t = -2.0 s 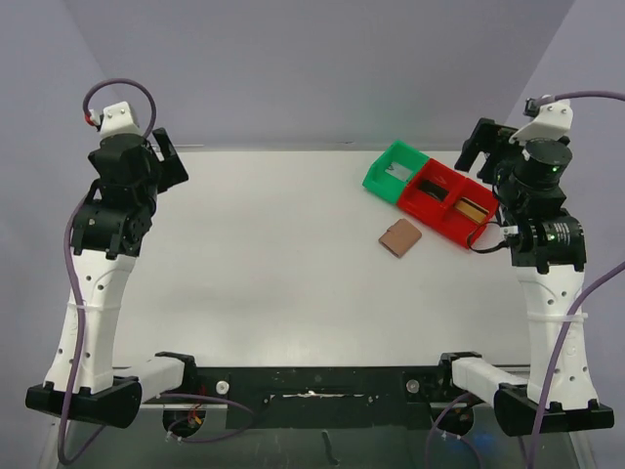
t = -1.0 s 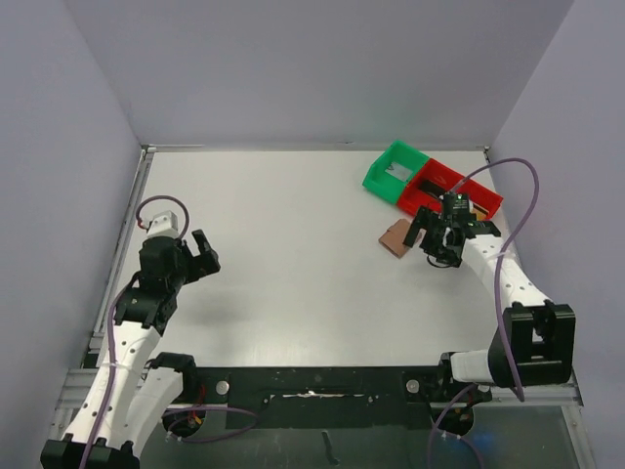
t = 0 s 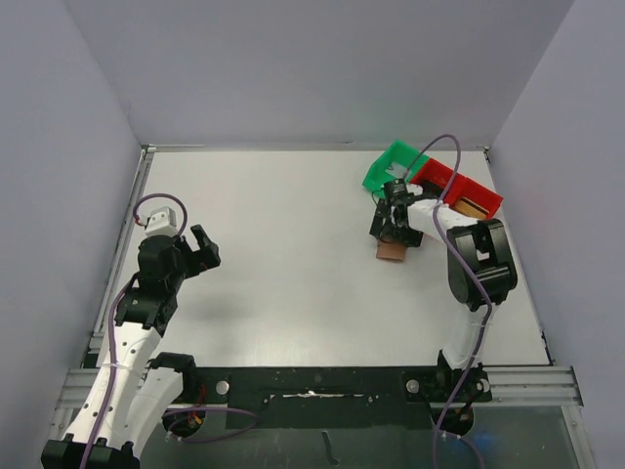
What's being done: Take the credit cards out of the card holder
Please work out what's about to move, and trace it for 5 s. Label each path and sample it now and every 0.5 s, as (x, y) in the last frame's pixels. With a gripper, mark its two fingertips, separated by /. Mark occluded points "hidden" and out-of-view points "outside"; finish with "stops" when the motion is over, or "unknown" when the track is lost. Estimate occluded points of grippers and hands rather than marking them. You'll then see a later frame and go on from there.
brown leather card holder: (392, 245) (367, 287) (361, 296) stops
green and red three-bin tray: (433, 194) (433, 194) (433, 194) (433, 194) (433, 194) (433, 194) (433, 194) (433, 194) (433, 194) (417, 201) (387, 213)
robot's right gripper: (378, 239)/(404, 246) (343, 288)/(374, 286) (346, 272)/(374, 273) (327, 294)/(355, 292) (405, 209)/(435, 221) (408, 172)/(432, 184) (403, 184)/(418, 191) (402, 181)/(414, 187) (401, 187)/(409, 191) (393, 199)/(400, 202) (357, 221)/(364, 222)

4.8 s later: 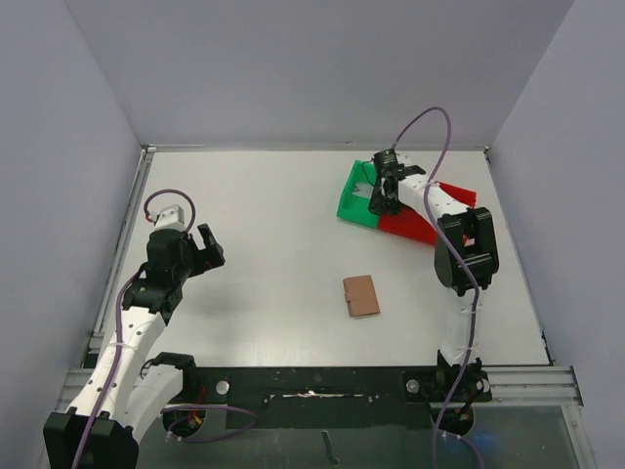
brown leather card holder: (361, 296) (361, 296) (361, 296) (361, 296) (361, 296) (361, 296) (361, 296) (362, 297) (350, 305) (341, 311) (341, 311)
green and red three-bin tray: (406, 205) (367, 221) (336, 236) (330, 240) stops
robot's left gripper: (190, 257)/(221, 248) (190, 257)/(221, 248) (190, 257)/(221, 248) (191, 257)/(222, 248) (192, 257)/(222, 248) (192, 257)/(223, 248) (201, 258)/(231, 251) (209, 263)/(239, 257) (223, 269)/(253, 267) (241, 271)/(267, 266) (237, 271)/(265, 265)
robot's right gripper: (376, 211)/(383, 213) (334, 232)/(342, 233) (306, 251)/(314, 251) (300, 257)/(310, 257) (302, 236)/(323, 237) (340, 279)/(371, 285) (343, 291)/(369, 296) (349, 296)/(361, 297) (346, 300)/(352, 301) (334, 299)/(336, 300) (320, 296)/(333, 297)

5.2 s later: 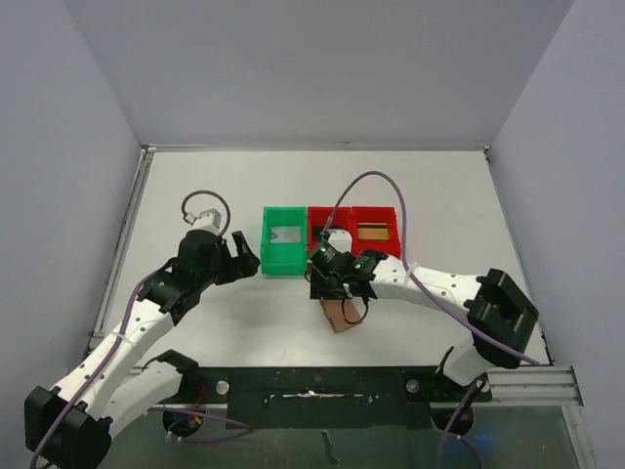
brown leather card holder: (341, 311) (343, 312) (345, 313) (345, 314) (340, 313) (332, 311) (326, 310) stops
robot's left gripper: (231, 267)/(258, 261) (220, 266)/(248, 259) (221, 272)/(249, 263) (249, 275)/(273, 269) (303, 311)/(323, 308) (323, 315)/(333, 312) (320, 310)/(324, 310) (325, 304)/(336, 305) (301, 284)/(320, 284) (264, 288)/(286, 277) (267, 290)/(288, 279)
robot's right gripper: (314, 293)/(329, 294) (325, 302)/(329, 301) (328, 296)/(328, 296) (337, 297)/(348, 299) (345, 308)/(352, 311) (339, 309)/(345, 313) (327, 308)/(334, 313) (332, 306)/(342, 313) (353, 296)/(376, 308) (339, 298)/(364, 307) (320, 299)/(339, 301)

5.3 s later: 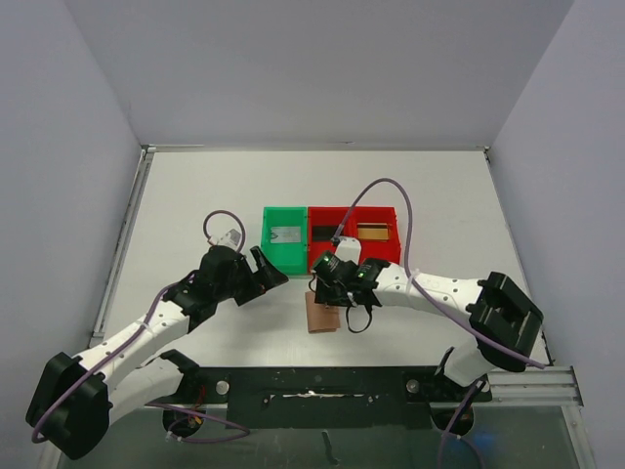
robot's left gripper: (266, 289)/(286, 278) (264, 287)/(283, 277) (265, 293)/(284, 284) (280, 305)/(299, 299) (298, 309)/(314, 308) (301, 309)/(312, 308) (301, 309)/(312, 309) (300, 309)/(311, 309) (297, 311)/(308, 311) (297, 309)/(308, 309) (285, 288)/(309, 287)
robot's right gripper: (319, 298)/(334, 299) (317, 305)/(325, 306) (321, 310)/(332, 311) (325, 310)/(329, 310) (322, 308)/(325, 309) (332, 310)/(332, 310) (346, 310)/(351, 312) (336, 313)/(341, 315) (338, 309)/(345, 312) (340, 315)/(340, 316) (347, 311)/(347, 311)

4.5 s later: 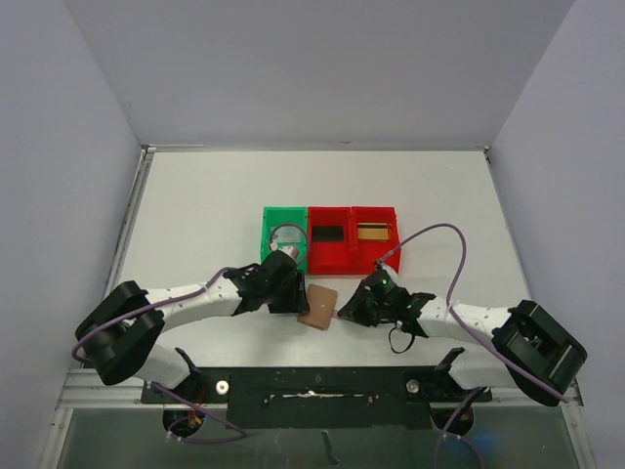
brown leather card holder: (317, 307) (317, 303) (317, 300) (305, 304) (308, 313) (320, 314) (322, 315) stops
robot's left gripper: (297, 309)/(308, 309) (287, 291)/(310, 290) (263, 286)/(286, 281) (252, 288)/(279, 279) (258, 292)/(284, 284) (289, 298)/(310, 297) (302, 304)/(318, 304) (309, 311)/(319, 312) (323, 314)/(333, 314) (334, 312)/(343, 312) (331, 315)/(339, 315)
robot's right gripper: (339, 315)/(340, 316) (346, 312)/(346, 312) (331, 292)/(331, 292) (307, 294)/(307, 294) (325, 296)/(325, 296) (358, 321)/(358, 321) (360, 325)/(361, 325) (360, 324)/(361, 324) (359, 321)/(364, 325) (360, 296)/(363, 297) (343, 290)/(350, 294)

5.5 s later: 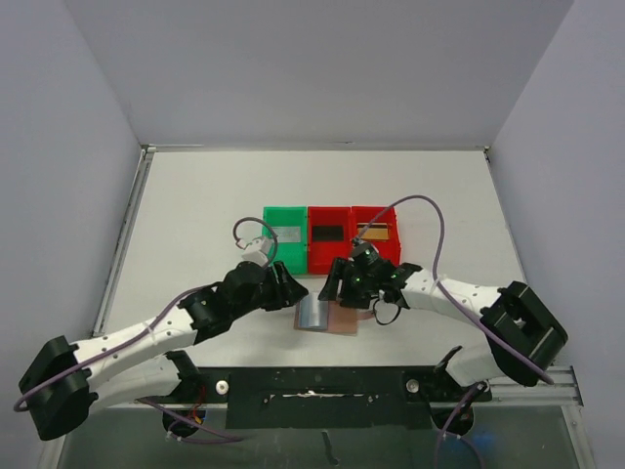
robot's left gripper: (296, 293)/(307, 291) (264, 290)/(277, 285) (272, 295)/(285, 291) (294, 305)/(307, 303) (305, 318)/(314, 317) (321, 318)/(328, 318) (332, 317)/(340, 316) (332, 319)/(343, 319) (326, 314)/(338, 315) (320, 311)/(332, 311) (321, 313)/(331, 310)
robot's right gripper: (320, 298)/(337, 303) (304, 300)/(327, 301) (307, 300)/(325, 303) (309, 298)/(325, 303) (309, 298)/(325, 303) (308, 297)/(327, 304) (334, 292)/(355, 301) (345, 298)/(354, 302) (338, 300)/(344, 303) (334, 309)/(339, 312) (334, 309)/(339, 312)

